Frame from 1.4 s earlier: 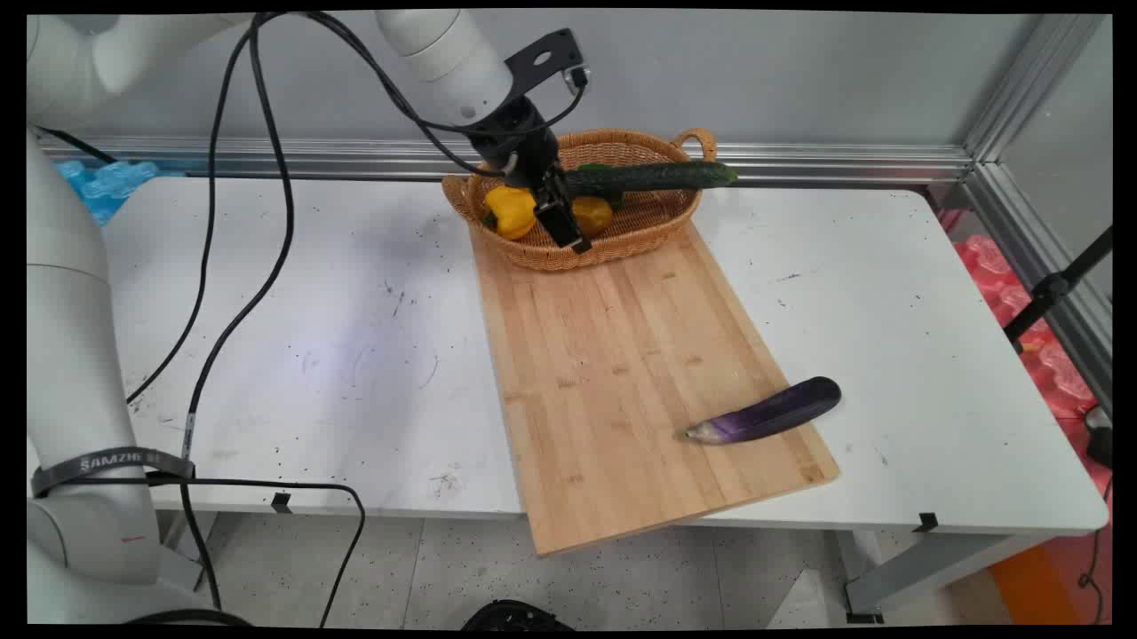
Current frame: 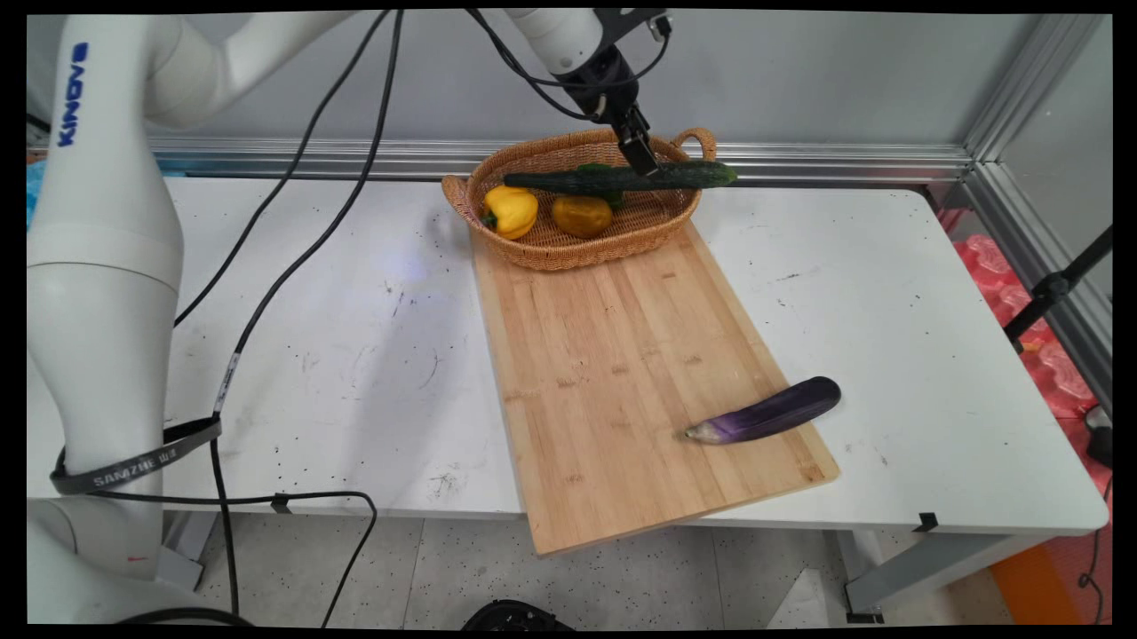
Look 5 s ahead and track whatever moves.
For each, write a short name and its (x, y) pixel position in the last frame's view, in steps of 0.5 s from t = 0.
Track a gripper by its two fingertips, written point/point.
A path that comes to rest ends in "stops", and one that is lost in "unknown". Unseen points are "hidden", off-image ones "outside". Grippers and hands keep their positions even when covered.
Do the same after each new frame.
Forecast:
green cucumber: (627, 178) (627, 178) (627, 178) (627, 176) (626, 172) (632, 160) (651, 145) (679, 152) (696, 195) (677, 259) (660, 319)
robot gripper: (647, 174)/(638, 154) (659, 182)/(650, 162) (663, 190)/(654, 168) (661, 190)/(653, 169) (659, 183)/(651, 166) (663, 169)/(656, 154) (682, 155)/(675, 138) (713, 161)/(704, 143) (743, 202)/(732, 181) (725, 267)/(714, 245) (710, 328)/(698, 305)

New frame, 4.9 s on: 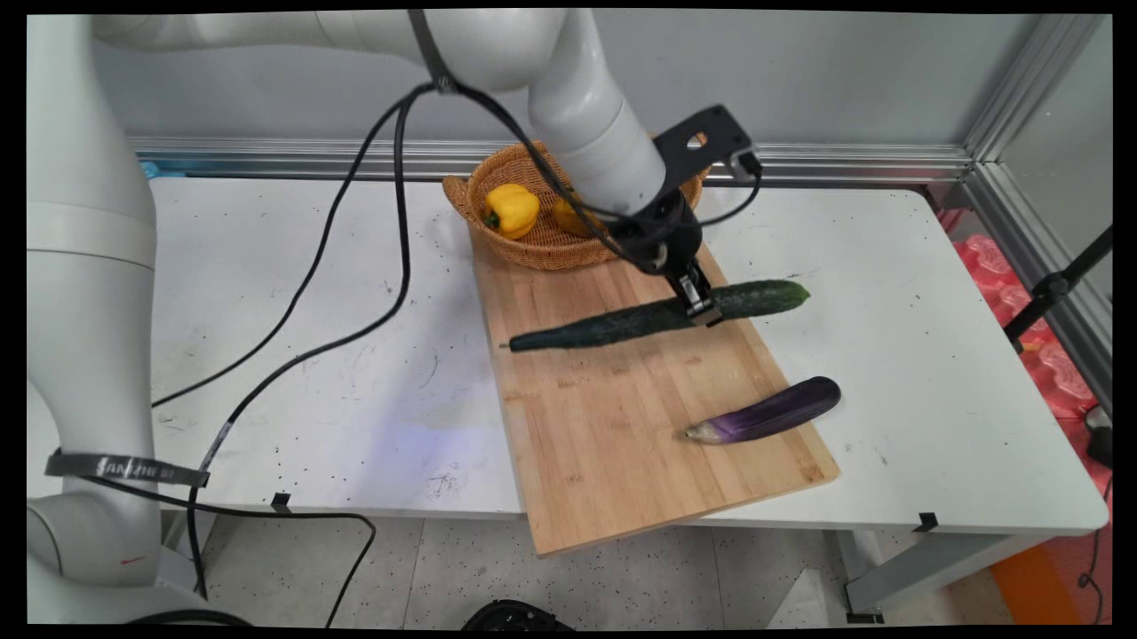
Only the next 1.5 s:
green cucumber: (661, 314) (658, 351) (654, 379) (652, 389)
robot gripper: (711, 323)/(698, 300) (705, 357)/(694, 334) (700, 384)/(690, 361) (698, 394)/(688, 371)

